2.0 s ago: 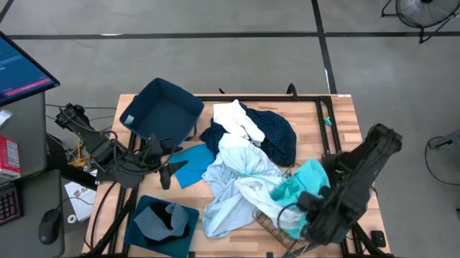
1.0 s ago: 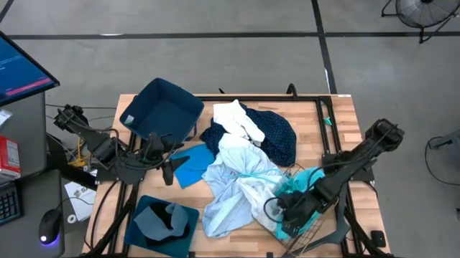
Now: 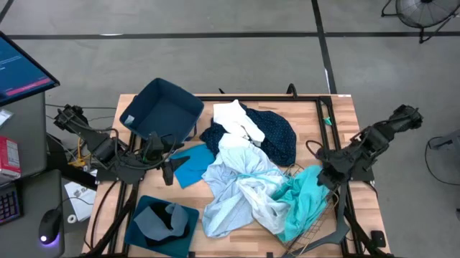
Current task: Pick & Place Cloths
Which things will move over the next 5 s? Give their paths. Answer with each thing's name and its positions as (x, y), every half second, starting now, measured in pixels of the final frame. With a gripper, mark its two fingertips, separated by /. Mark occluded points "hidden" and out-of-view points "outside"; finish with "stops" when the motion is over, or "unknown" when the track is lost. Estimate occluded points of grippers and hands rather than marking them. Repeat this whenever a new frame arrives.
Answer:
robot's left gripper: (185, 145)/(190, 156) (185, 145)/(190, 156) (185, 145)/(190, 156) (185, 145)/(190, 156) (185, 141)/(191, 152) (185, 141)/(191, 152) (186, 143)/(192, 154) (205, 162)/(207, 177) (239, 175)/(235, 192) (249, 183)/(244, 198) (253, 174)/(251, 185)
robot's right gripper: (318, 184)/(319, 184) (319, 174)/(320, 173) (318, 180)/(324, 167) (310, 182)/(311, 180) (292, 196)/(293, 196) (287, 206)/(287, 206) (285, 208)/(287, 202) (286, 209)/(287, 198) stops

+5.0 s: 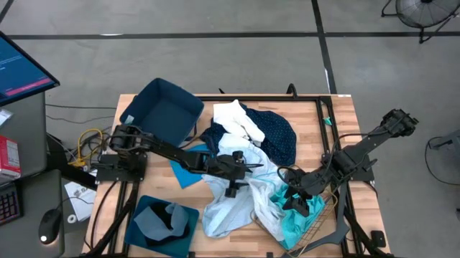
robot's left gripper: (253, 174)/(251, 185) (261, 176)/(261, 176) (275, 181)/(275, 181) (292, 203)/(292, 203) (286, 206)/(285, 210) (275, 186)/(272, 202) (226, 137)/(227, 153) (202, 136)/(203, 149) (203, 137)/(204, 150) (202, 134)/(204, 146) (202, 133)/(204, 146)
robot's right gripper: (282, 209)/(284, 198) (283, 208)/(284, 198) (294, 191)/(292, 183) (295, 185)/(294, 176) (293, 189)/(294, 179) (290, 180)/(293, 171) (274, 172)/(279, 163) (271, 174)/(275, 164) (273, 176)/(275, 172) (276, 171)/(276, 171) (279, 190)/(279, 190)

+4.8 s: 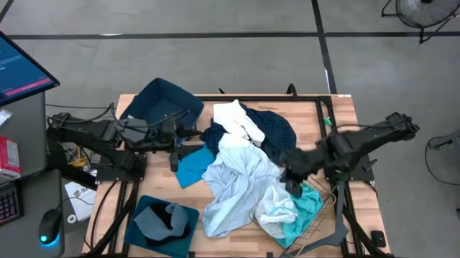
robot's left gripper: (202, 134)/(204, 146) (202, 134)/(204, 146) (202, 133)/(204, 146) (202, 133)/(204, 146) (203, 133)/(204, 145) (203, 133)/(204, 145) (202, 133)/(204, 146) (202, 133)/(204, 146) (202, 133)/(204, 146) (220, 145)/(222, 161) (238, 169)/(238, 186)
robot's right gripper: (280, 181)/(280, 181) (289, 200)/(289, 200) (298, 207)/(298, 207) (292, 211)/(293, 205) (292, 209)/(294, 200) (275, 208)/(276, 203) (266, 216)/(266, 216) (277, 217)/(277, 217) (275, 213)/(275, 213) (278, 186)/(278, 186) (278, 179)/(278, 179)

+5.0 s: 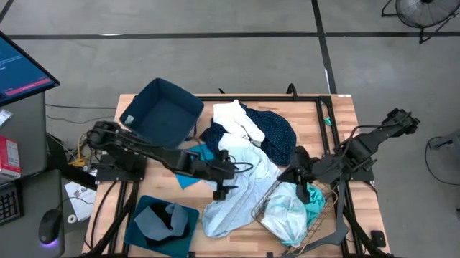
light blue shirt: (237, 184) (237, 184) (237, 184) (237, 184) (238, 180) (187, 130) (149, 103) (135, 91) (141, 87) (150, 80) (159, 95)
robot's left gripper: (238, 169)/(238, 186) (241, 177)/(245, 192) (241, 183)/(246, 198) (240, 189)/(240, 191) (242, 176)/(242, 176) (172, 93)/(172, 93) (113, 52)/(113, 52) (107, 43)/(107, 43) (128, 35)/(128, 35) (138, 25)/(138, 25) (168, 61)/(168, 61)
robot's right gripper: (278, 179)/(278, 179) (273, 184)/(273, 184) (271, 186)/(271, 185) (270, 186)/(270, 186) (270, 186)/(270, 186) (269, 182)/(269, 182) (267, 177)/(267, 176) (264, 175)/(264, 175) (264, 175)/(264, 175) (266, 180)/(266, 180) (266, 180)/(266, 180)

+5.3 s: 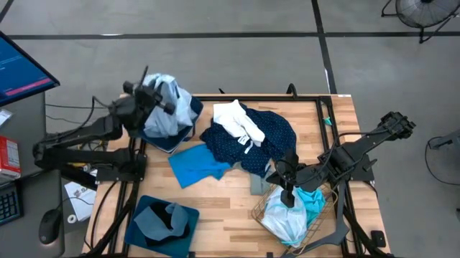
light blue shirt: (165, 107) (168, 117) (169, 123) stops
small bright blue cloth: (197, 165) (197, 165) (197, 165) (197, 165) (197, 165) (197, 165) (197, 165) (197, 165) (197, 165) (199, 165) (207, 167)
robot's left gripper: (162, 80)/(162, 80) (167, 98)/(167, 98) (159, 112)/(159, 112) (158, 118)/(159, 118) (159, 117)/(168, 119) (155, 100)/(167, 101) (184, 106)/(189, 111) (201, 143)/(205, 154) (211, 160)/(214, 171) (210, 164)/(213, 173) (214, 164)/(214, 164)

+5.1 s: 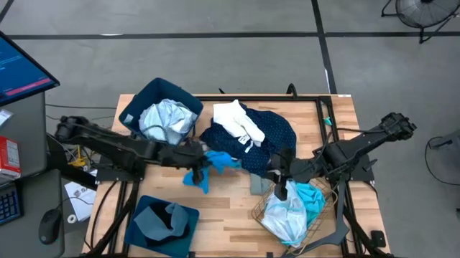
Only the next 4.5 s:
small bright blue cloth: (209, 168) (210, 157) (208, 157) (206, 157) (209, 158) (237, 162) (270, 183) (287, 201) stops
robot's left gripper: (213, 161)/(213, 162) (208, 152)/(208, 153) (210, 150)/(210, 151) (210, 154)/(210, 155) (210, 154)/(211, 155) (210, 150)/(211, 156) (210, 150)/(211, 157) (210, 150)/(211, 157) (210, 149)/(211, 156) (210, 146)/(211, 152)
robot's right gripper: (259, 174)/(260, 169) (245, 164)/(247, 145) (227, 162)/(229, 143) (210, 161)/(210, 143) (211, 156)/(211, 155) (241, 151)/(241, 150) (286, 185)/(286, 184) (303, 203)/(303, 202) (294, 204)/(295, 203) (291, 208)/(294, 201)

